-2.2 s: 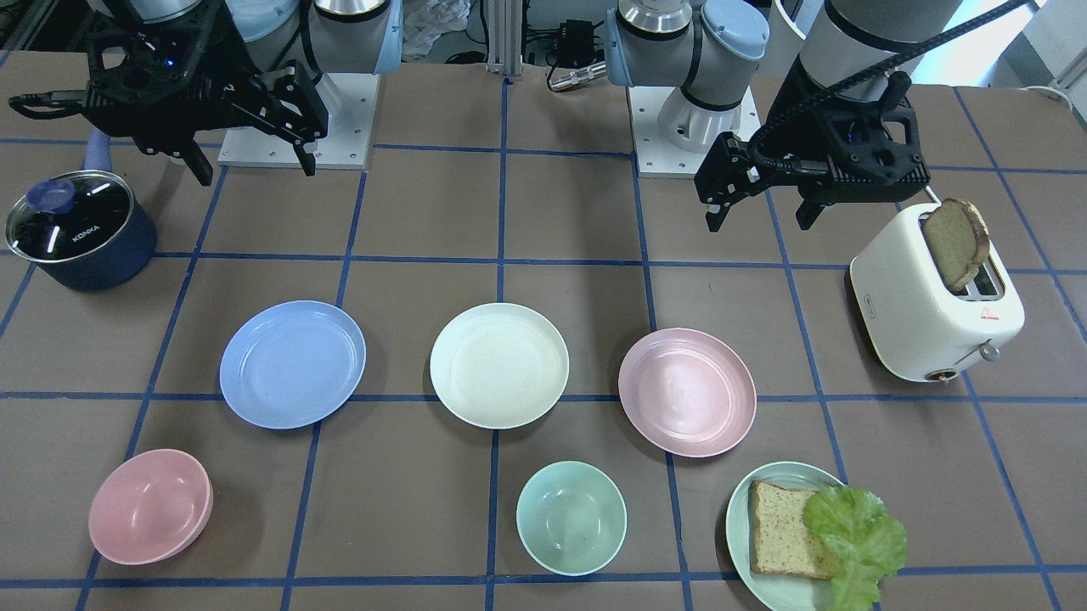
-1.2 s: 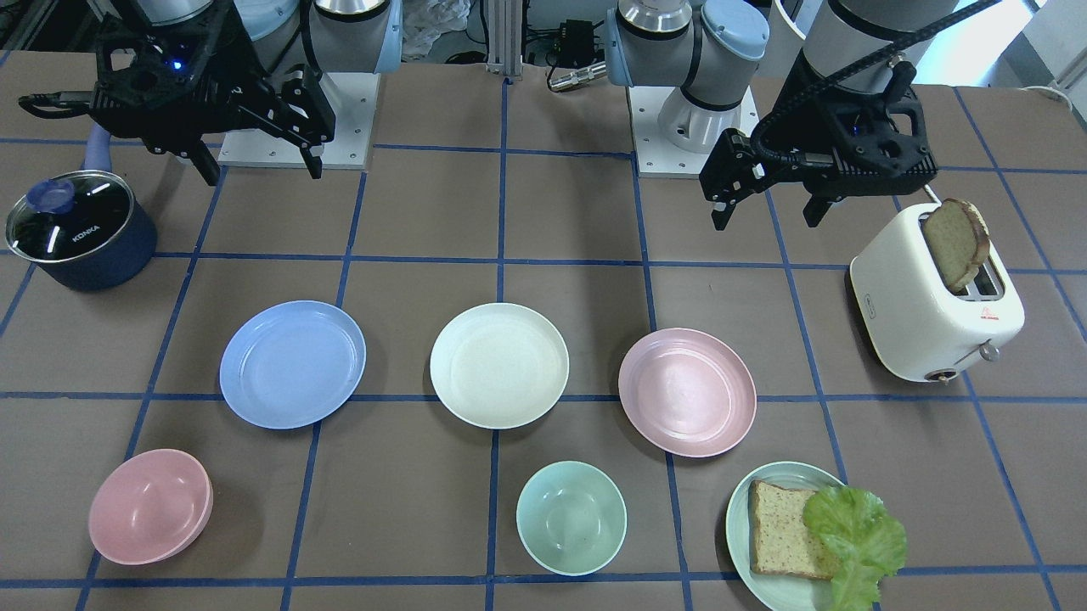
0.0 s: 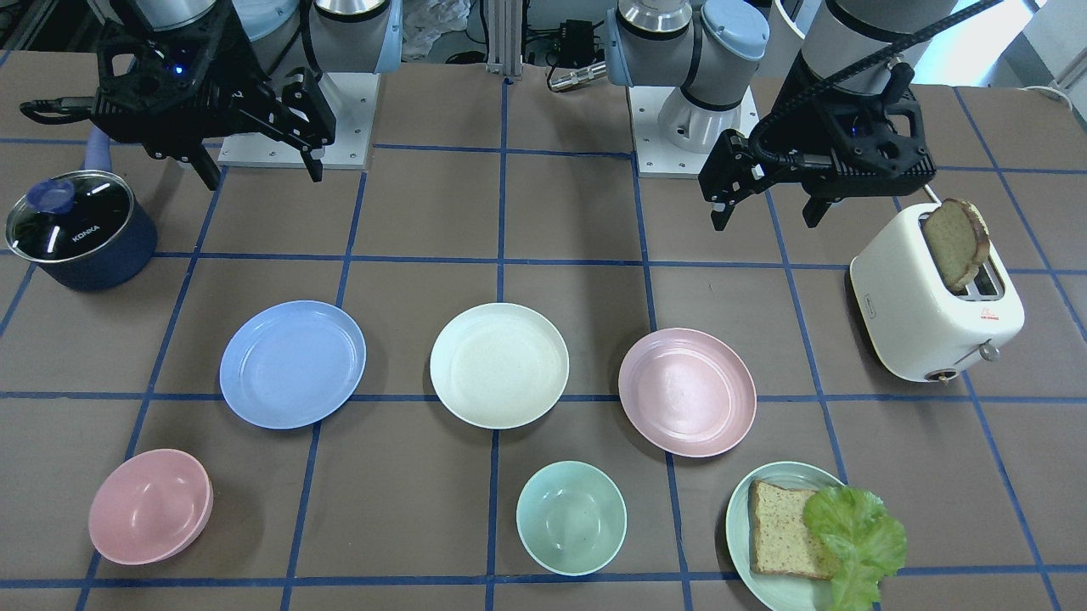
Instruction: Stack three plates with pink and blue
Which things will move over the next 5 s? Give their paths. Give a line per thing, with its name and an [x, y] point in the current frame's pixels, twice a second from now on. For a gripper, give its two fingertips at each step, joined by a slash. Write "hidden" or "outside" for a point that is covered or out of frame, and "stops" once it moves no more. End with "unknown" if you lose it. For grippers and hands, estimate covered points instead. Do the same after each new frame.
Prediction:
pink plate: [686, 392] [686, 392] [686, 392] [686, 392] [686, 392] [686, 392] [686, 392] [686, 392] [689, 396] [686, 397] [654, 380]
robot's left gripper: [804, 221]/[720, 225] [805, 219]/[720, 222] [805, 213]/[721, 216] [805, 220]/[721, 223] [791, 243]/[711, 248] [731, 335]/[662, 345] [687, 396]/[625, 406] [650, 408]/[600, 415] [643, 415]/[625, 418] [643, 409]/[636, 410] [616, 389]/[612, 389]
robot's right gripper: [316, 177]/[223, 185] [316, 178]/[223, 185] [317, 179]/[223, 186] [317, 179]/[223, 187] [316, 181]/[222, 189] [316, 183]/[223, 190] [312, 186]/[219, 193] [318, 222]/[232, 228] [326, 269]/[247, 273] [276, 286]/[199, 289] [213, 309]/[137, 311]

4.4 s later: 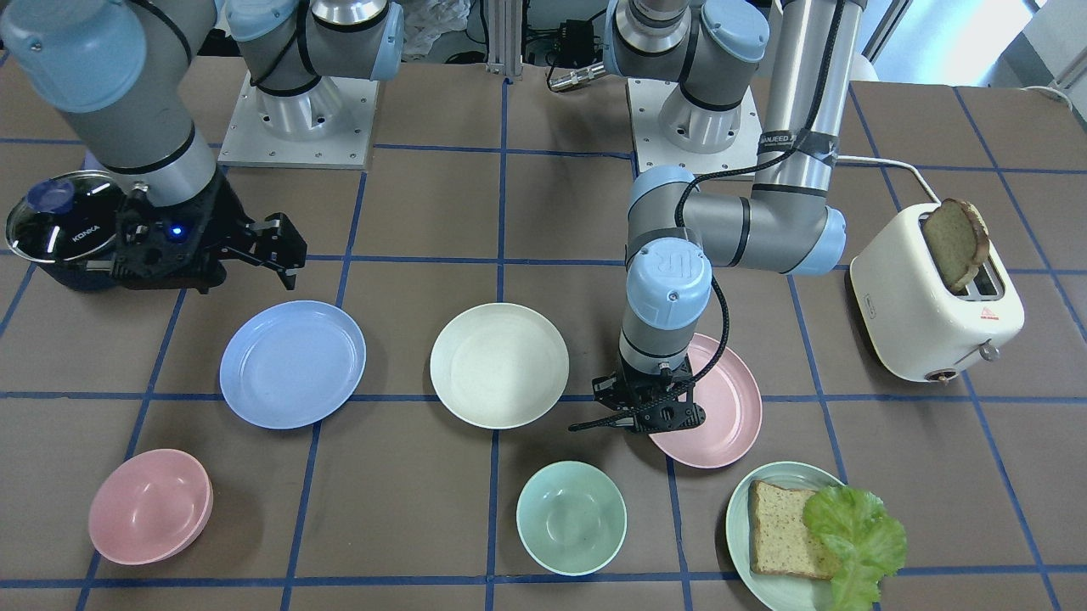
pink plate: [693, 401] [661, 384] [628, 367] [582, 358] [531, 351] [498, 349] [499, 356] stops
robot's left gripper: [642, 412]/[634, 413] [628, 392]/[624, 393] [558, 370]/[554, 370] [484, 365]/[480, 366] [444, 349]/[440, 350] [442, 360]/[435, 361] [466, 363]/[420, 374] [524, 362]/[448, 378] [689, 324]/[606, 339] [766, 266]/[683, 282] [760, 246]/[682, 260]
robot's right gripper: [295, 283]/[216, 287] [220, 304]/[143, 305] [218, 331]/[146, 334] [247, 345]/[184, 350] [245, 361]/[199, 365] [236, 376]/[200, 379] [234, 377]/[206, 380] [223, 379]/[216, 380] [216, 376]/[213, 377] [203, 375]/[199, 375] [204, 368]/[201, 368]

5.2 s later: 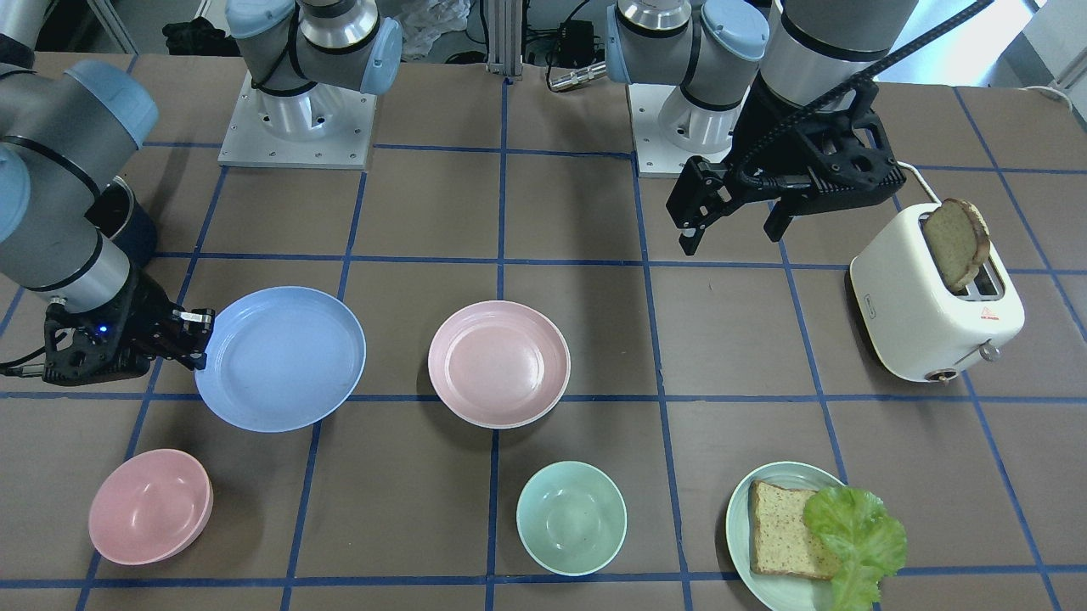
blue plate: [280, 358] [329, 356] [378, 354] [427, 351] [452, 353] [477, 355] [493, 356] [500, 356] stops
robot's right gripper: [202, 363]/[199, 364] [245, 360]/[241, 360] [296, 353]/[293, 353] [349, 342]/[346, 342] [393, 343]/[390, 343] [414, 344]/[411, 344] [426, 345]/[423, 345] [434, 345]/[431, 345] stops

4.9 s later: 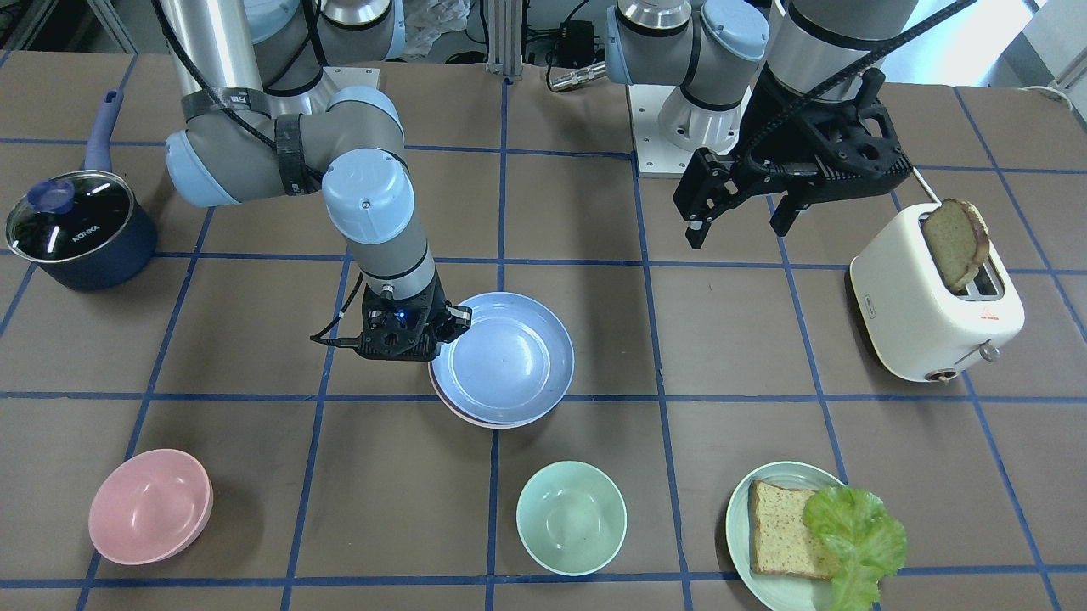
robot's right gripper: [436, 348]/[433, 348] [448, 348]/[416, 347] [449, 346]/[391, 346] [419, 342]/[351, 345] [375, 304]/[300, 309] [362, 268]/[285, 274] [356, 235]/[277, 241] [338, 205]/[253, 211] [328, 192]/[241, 198] stops

